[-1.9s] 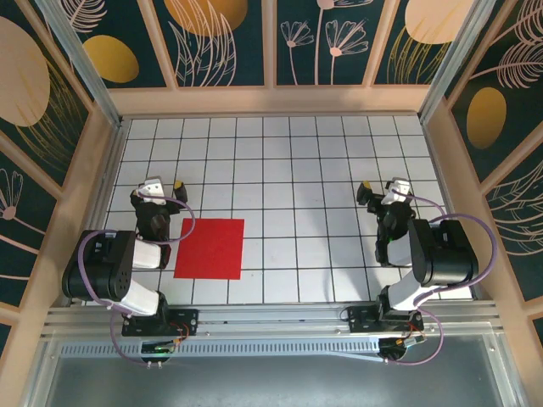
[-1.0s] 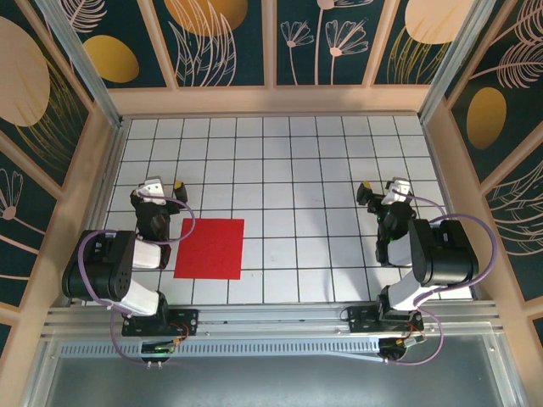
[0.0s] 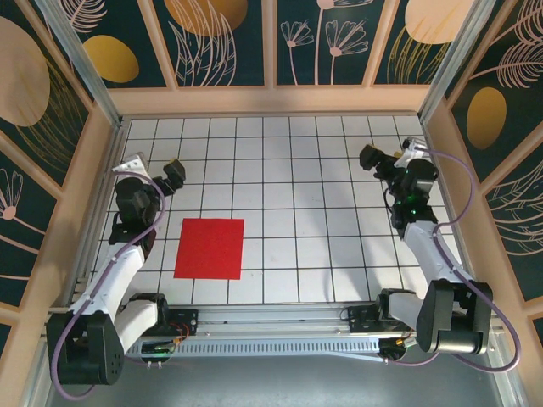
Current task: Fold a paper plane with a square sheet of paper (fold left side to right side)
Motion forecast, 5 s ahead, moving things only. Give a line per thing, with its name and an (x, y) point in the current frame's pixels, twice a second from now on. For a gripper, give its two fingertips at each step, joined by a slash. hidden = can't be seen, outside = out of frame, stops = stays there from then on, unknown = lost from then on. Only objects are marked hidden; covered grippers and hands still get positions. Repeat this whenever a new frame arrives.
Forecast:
red square paper: (210, 248) (210, 248) (219, 245) (241, 232) (254, 224) (260, 220) stops
robot's left gripper: (146, 170)/(174, 161) (200, 228)/(220, 218) (213, 235)/(233, 226) (235, 223)/(253, 210) (254, 209)/(271, 196) (247, 203)/(266, 190) (237, 217)/(248, 211) (241, 226)/(247, 223) stops
robot's right gripper: (369, 147)/(394, 155) (342, 168)/(359, 177) (332, 171)/(350, 180) (335, 172)/(355, 182) (337, 174)/(357, 183) (321, 177)/(343, 184) (279, 184)/(304, 183) (266, 197)/(291, 193) (265, 201)/(289, 196) (259, 209)/(282, 202) (262, 212)/(277, 208)

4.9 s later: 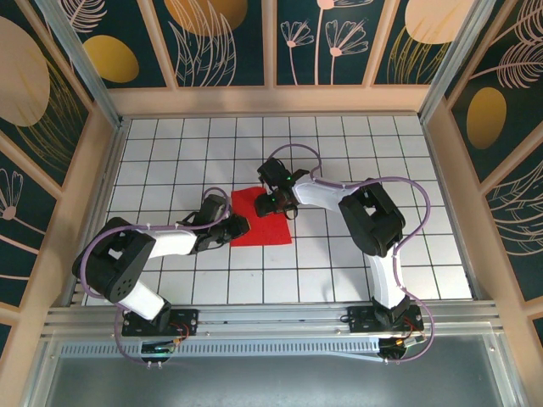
red square paper: (260, 217) (256, 219) (261, 218) (277, 200) (284, 187) (277, 192) (272, 195) (272, 192) (269, 203) (265, 224) (264, 222)
robot's left gripper: (242, 229)/(247, 226) (240, 225)/(248, 220) (207, 216)/(221, 206) (211, 210)/(223, 205) (219, 197)/(228, 199) (228, 184)/(236, 192) (245, 184)/(249, 195) (247, 190)/(247, 191) (246, 204)/(246, 204) (239, 224)/(239, 224) (239, 222)/(239, 222)
robot's right gripper: (261, 212)/(278, 207) (261, 215)/(270, 213) (265, 212)/(271, 212) (275, 200)/(279, 200) (281, 183)/(283, 182) (278, 192)/(278, 191) (274, 197)/(274, 195) (278, 188)/(280, 185) (293, 180)/(302, 179) (299, 200)/(302, 201) (286, 210)/(286, 210)

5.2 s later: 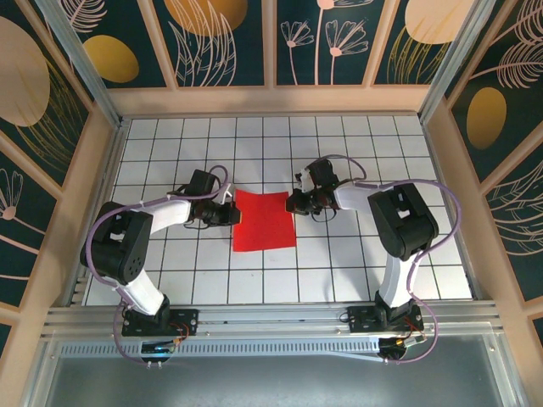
red square paper: (264, 221) (266, 220) (270, 219) (272, 221) stops
robot's left gripper: (240, 220)/(240, 220) (244, 214)/(250, 213) (252, 208)/(261, 205) (258, 214)/(269, 210) (265, 212)/(269, 211) (267, 212)/(267, 212) (269, 213)/(269, 213) (269, 214)/(269, 214) (262, 204)/(267, 203) (252, 209)/(264, 206) (257, 217)/(270, 215)
robot's right gripper: (286, 209)/(286, 209) (287, 214)/(287, 215) (287, 214)/(287, 214) (287, 215)/(287, 215) (285, 216)/(285, 216) (284, 215)/(285, 215) (287, 208)/(294, 210) (275, 218)/(280, 220) (278, 216)/(278, 216) (282, 218)/(282, 218) (284, 219)/(284, 219)

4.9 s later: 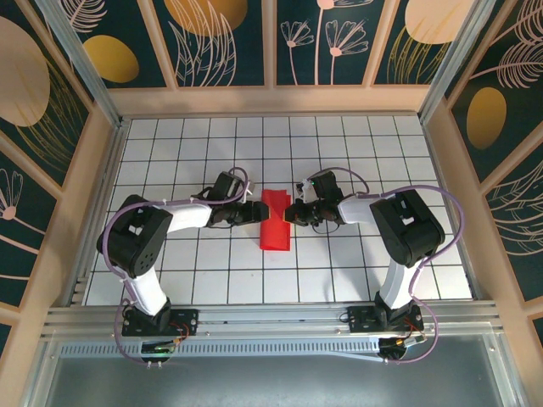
robot's left gripper: (255, 218)/(268, 215) (258, 217)/(269, 216) (258, 218)/(268, 216) (258, 218)/(269, 216) (259, 218)/(270, 217) (259, 218)/(271, 217) (259, 218)/(271, 217) (259, 218)/(271, 217) (258, 218)/(271, 217) (252, 199)/(269, 198) (270, 209)/(272, 209)
robot's right gripper: (283, 219)/(284, 219) (284, 220)/(284, 220) (284, 218)/(289, 220) (300, 203)/(309, 206) (302, 205)/(311, 208) (301, 206)/(311, 209) (299, 209)/(307, 212) (285, 222)/(285, 222) stops

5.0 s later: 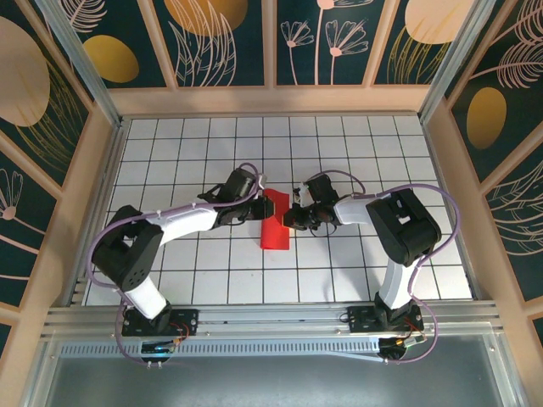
robot's left gripper: (270, 209)/(272, 209) (267, 220)/(269, 220) (263, 223)/(263, 223) (256, 214)/(256, 214) (273, 220)/(273, 220) (272, 224)/(272, 224) (272, 224)/(272, 224) (272, 224)/(272, 224) (272, 224)/(272, 224) (272, 224)/(272, 224) (262, 239)/(262, 239)
robot's right gripper: (284, 225)/(284, 225) (284, 225)/(284, 225) (284, 225)/(284, 225) (284, 225)/(284, 225) (284, 225)/(284, 225) (283, 225)/(283, 225) (283, 225)/(283, 225) (286, 221)/(286, 221) (278, 210)/(278, 210) stops

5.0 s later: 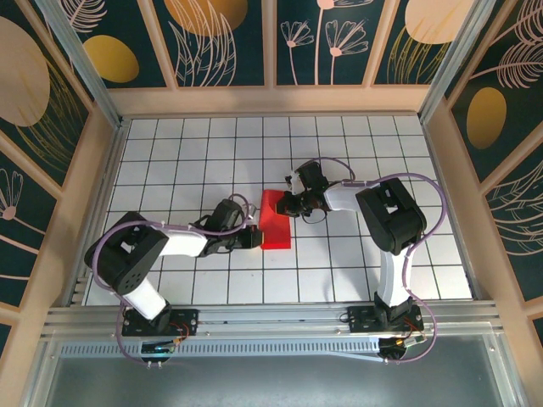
robot's left gripper: (262, 239)/(262, 239) (261, 225)/(262, 225) (268, 235)/(269, 235) (266, 244)/(266, 244) (262, 252)/(263, 252) (268, 222)/(268, 222) (269, 227)/(269, 227) (272, 228)/(272, 228) (272, 227)/(272, 227) (272, 219)/(272, 219) (272, 219)/(272, 219)
robot's right gripper: (277, 212)/(278, 212) (277, 212)/(278, 212) (277, 212)/(277, 212) (277, 212)/(277, 212) (277, 212)/(277, 212) (277, 212)/(277, 212) (277, 211)/(277, 211) (281, 207)/(281, 207) (280, 234)/(280, 234) stops

